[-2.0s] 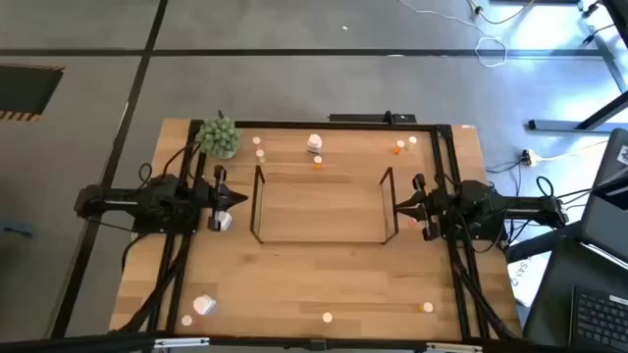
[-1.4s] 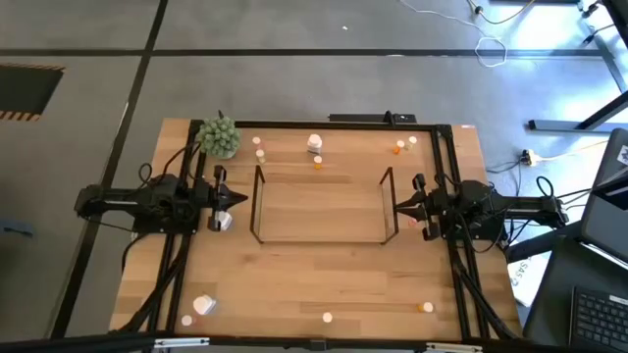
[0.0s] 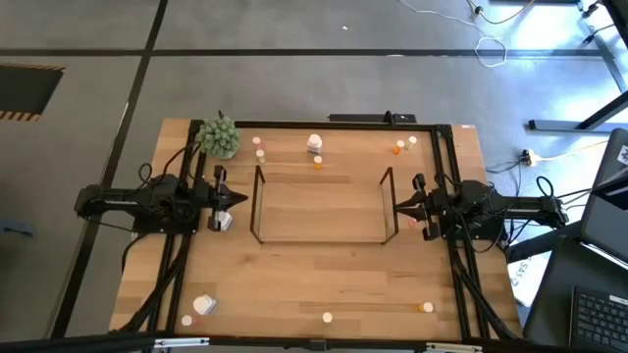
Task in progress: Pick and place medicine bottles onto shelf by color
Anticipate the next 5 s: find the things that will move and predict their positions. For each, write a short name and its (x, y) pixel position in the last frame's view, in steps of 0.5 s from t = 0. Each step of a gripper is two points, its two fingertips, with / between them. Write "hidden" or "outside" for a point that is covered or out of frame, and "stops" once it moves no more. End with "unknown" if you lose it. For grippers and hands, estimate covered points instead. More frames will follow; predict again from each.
robot's left gripper: (247, 198)/(247, 198) (247, 198)/(247, 198) (234, 183)/(234, 183) (235, 193)/(235, 193) (218, 204)/(218, 204) (215, 207)/(216, 207) (213, 207)/(219, 210) (212, 207)/(219, 211) (217, 214)/(223, 218) stops

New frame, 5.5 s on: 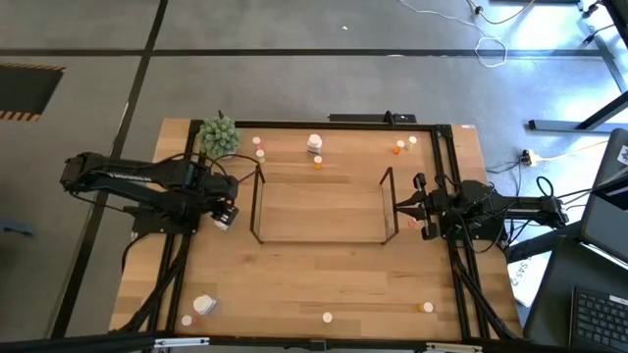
large white bottle with blue label: (223, 221) (223, 221) (223, 221) (222, 220) (220, 217) (222, 205) (235, 183) (270, 167) (282, 172) hidden hidden
robot's left gripper: (215, 211)/(223, 216) (215, 210)/(228, 218) (217, 212)/(230, 220) (219, 212)/(229, 218) (220, 212)/(227, 217) (207, 198)/(215, 203) (229, 170)/(236, 177) (267, 153)/(271, 161) (284, 159)/(286, 168) (289, 163)/(290, 172) (290, 161)/(291, 170)
robot's right gripper: (394, 208)/(394, 206) (394, 208)/(394, 206) (394, 208)/(394, 206) (394, 208)/(394, 206) (394, 208)/(394, 206) (394, 208)/(394, 206) (394, 208)/(394, 206) (394, 208)/(394, 206) (394, 204)/(393, 202) (403, 197)/(403, 194) (406, 186)/(406, 183)

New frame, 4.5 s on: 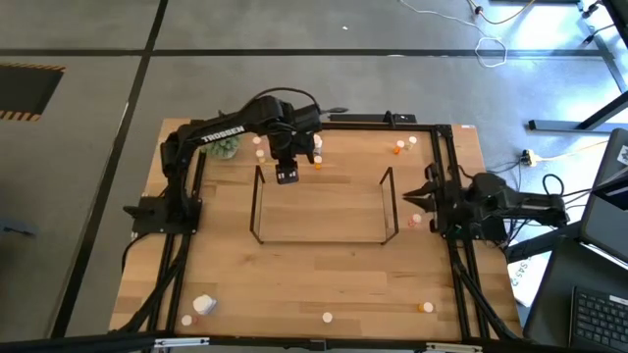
robot's left gripper: (289, 163)/(290, 172) (290, 161)/(291, 170) (290, 170)/(290, 179) (287, 180)/(287, 189) (289, 180)/(288, 189) (290, 181)/(289, 190) (290, 181)/(289, 190) (290, 180)/(289, 192) (287, 178)/(287, 192) (287, 170)/(286, 185) (284, 154)/(287, 170)
robot's right gripper: (403, 197)/(403, 194) (406, 186)/(406, 183) (393, 184)/(393, 182) stops

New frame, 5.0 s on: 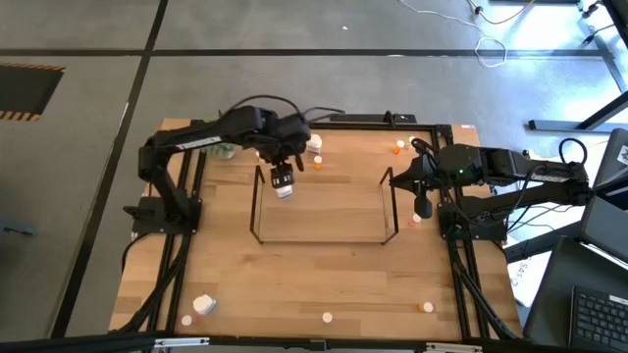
robot's left gripper: (284, 154)/(287, 170) (272, 162)/(276, 178) (267, 168)/(272, 183) stops
robot's right gripper: (389, 184)/(389, 182) (389, 184)/(389, 182) (386, 182)/(386, 179) (386, 185)/(386, 182) (419, 204)/(419, 204) (429, 207)/(431, 203) (425, 212)/(433, 203) (417, 221)/(426, 214) (412, 225)/(421, 219) stops

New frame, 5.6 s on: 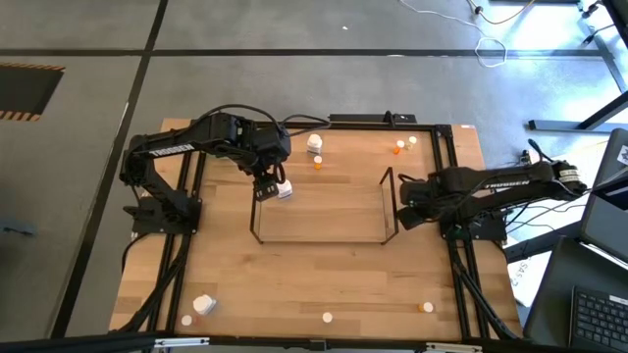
robot's left gripper: (268, 165)/(273, 181) (268, 165)/(273, 181) (283, 152)/(289, 168) (283, 148)/(289, 164) (269, 147)/(275, 162) (260, 142)/(267, 158) stops
robot's right gripper: (416, 221)/(422, 218) (424, 204)/(430, 201) (404, 172)/(410, 169) (357, 166)/(362, 161) (326, 169)/(328, 163) (315, 181)/(317, 175) (313, 195)/(314, 189) stops

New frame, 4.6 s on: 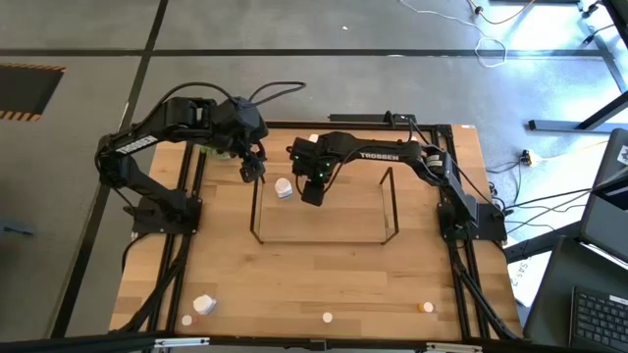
robot's left gripper: (261, 142)/(267, 158) (260, 142)/(267, 158) (260, 143)/(267, 158) (258, 144)/(264, 159) (255, 144)/(261, 160) (248, 140)/(256, 155) stops
robot's right gripper: (311, 193)/(312, 187) (310, 196)/(313, 187) (313, 194)/(316, 186) (315, 179)/(318, 170) (328, 170)/(331, 161) (341, 155)/(345, 145) (353, 141)/(358, 131) (369, 151)/(375, 143) (379, 155)/(385, 148) (341, 147)/(347, 141) (320, 154)/(326, 149)

